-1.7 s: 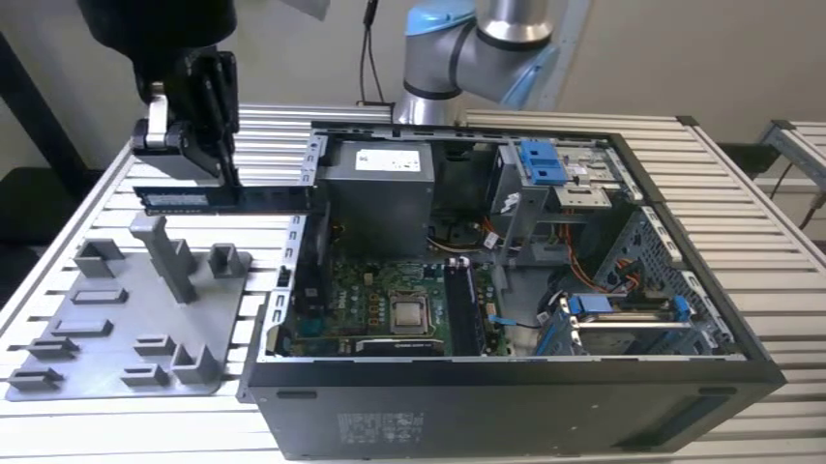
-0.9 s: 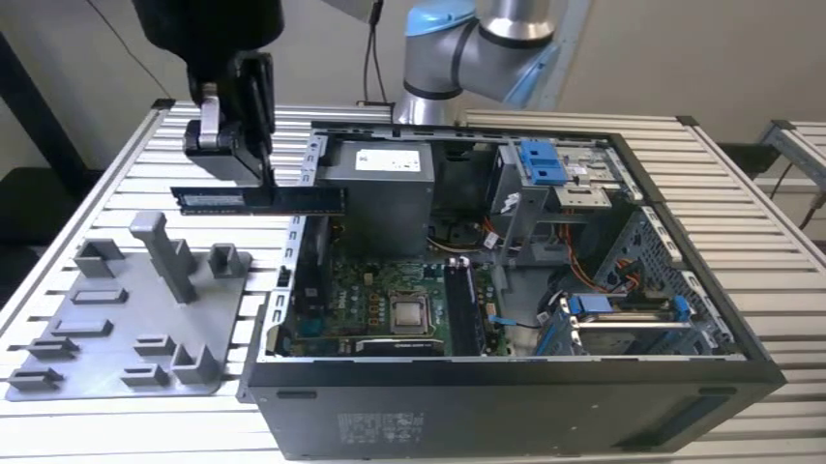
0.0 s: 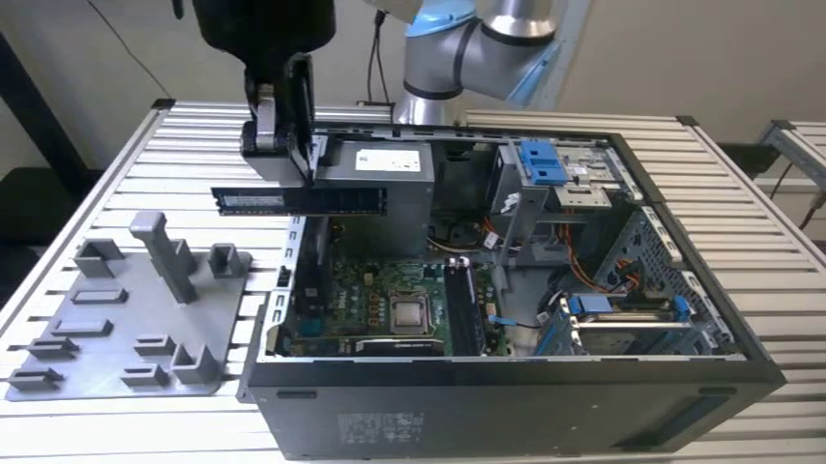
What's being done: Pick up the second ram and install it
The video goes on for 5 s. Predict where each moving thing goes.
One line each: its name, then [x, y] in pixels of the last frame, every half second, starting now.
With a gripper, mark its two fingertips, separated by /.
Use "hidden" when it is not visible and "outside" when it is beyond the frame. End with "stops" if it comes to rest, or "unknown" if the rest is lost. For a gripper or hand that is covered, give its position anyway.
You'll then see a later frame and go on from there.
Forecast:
RAM stick: [299, 201] [320, 201] [339, 202] [357, 202] [378, 202] [399, 202] [418, 202] [438, 202] [458, 202] [478, 203] [500, 203]
gripper: [303, 201]/[302, 205] [323, 201]/[323, 205] [342, 201]/[342, 204] [363, 201]/[363, 204] [383, 201]/[383, 204] [402, 201]/[403, 204] [421, 201]/[422, 204] [441, 201]/[441, 204] [460, 201]/[461, 204] [481, 201]/[482, 204] [501, 201]/[502, 204]

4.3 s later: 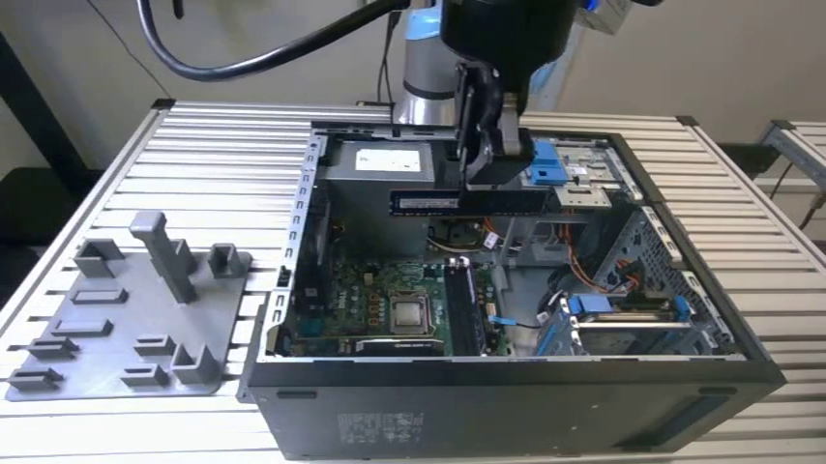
RAM stick: [470, 202] [492, 203] [508, 204] [516, 204] [525, 204] [533, 205] [539, 204] [539, 202] [538, 197] [535, 192] [532, 186]
gripper: [472, 201]/[473, 204] [493, 201]/[494, 204] [514, 201]/[516, 204] [533, 201]/[534, 205] [537, 201]/[539, 205] [538, 201]/[539, 205] [541, 201]/[543, 205] [540, 198]/[541, 201] [538, 193]/[539, 196] [535, 187]/[536, 190] [530, 182]/[531, 184]

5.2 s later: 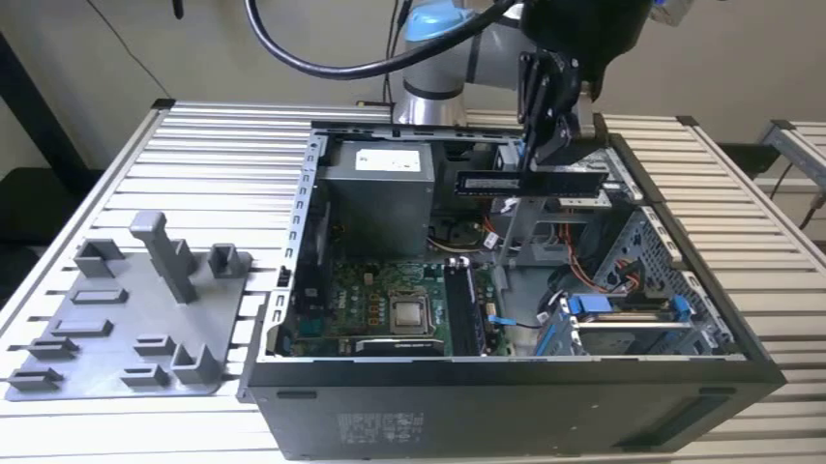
RAM stick: [530, 184] [529, 182] [528, 179] [526, 175] [522, 169] [513, 162] [509, 157] [506, 152] [504, 148] [502, 143] [501, 140]
gripper: [528, 179]/[529, 182] [527, 178]/[529, 181] [527, 177]/[528, 179] [524, 171]/[525, 174] [518, 164]/[519, 166] [508, 158]/[509, 160] [504, 152]/[505, 154] [503, 147]/[503, 149] [500, 141]/[501, 143] stops

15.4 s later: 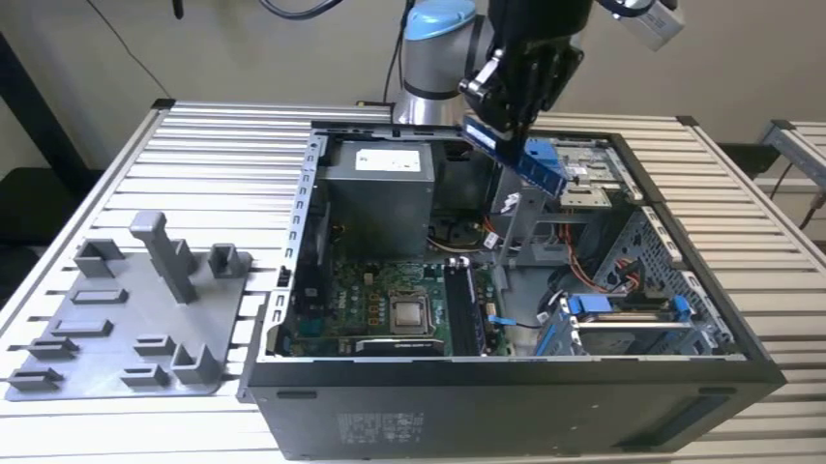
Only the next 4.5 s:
RAM stick: [512, 156] [511, 158] [510, 161] [509, 163] [507, 166] stops

